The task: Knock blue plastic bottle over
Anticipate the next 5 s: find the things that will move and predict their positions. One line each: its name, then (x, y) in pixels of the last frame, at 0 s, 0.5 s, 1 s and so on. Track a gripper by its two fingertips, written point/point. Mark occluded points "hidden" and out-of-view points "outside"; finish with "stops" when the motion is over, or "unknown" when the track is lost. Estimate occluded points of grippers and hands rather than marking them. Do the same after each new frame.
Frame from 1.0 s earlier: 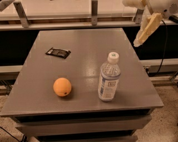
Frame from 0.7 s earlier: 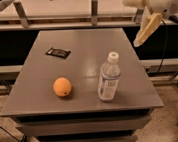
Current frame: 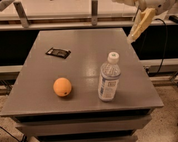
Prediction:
clear plastic bottle with blue and white label: (109, 78) (109, 78) (109, 78) (109, 78) (109, 78) (109, 78) (109, 78) (109, 78) (108, 77) (111, 75) (115, 64)
robot gripper with yellow fingers: (112, 0)/(129, 43) (105, 1)/(126, 44) (104, 2)/(125, 45) (102, 12)/(128, 57) (101, 25)/(132, 69) (100, 35)/(133, 81) (96, 41)/(130, 88) (94, 50)/(121, 90) (97, 65)/(111, 85) (101, 63)/(111, 81) (106, 53)/(113, 67)

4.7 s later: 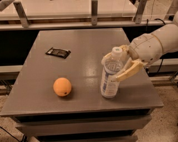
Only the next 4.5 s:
clear plastic bottle with blue and white label: (112, 74) (116, 59) (115, 43) (109, 32) (102, 39) (104, 50) (103, 57) (102, 61) (106, 63) (106, 66)
robot gripper with yellow fingers: (102, 62)/(111, 79) (108, 49)/(113, 61) (106, 35)/(110, 44) (99, 25)/(103, 34) (92, 31)/(95, 41) (94, 40)/(97, 52) (93, 47)/(96, 59) (91, 51)/(94, 63) (94, 53)/(98, 66) (96, 56)/(103, 71)

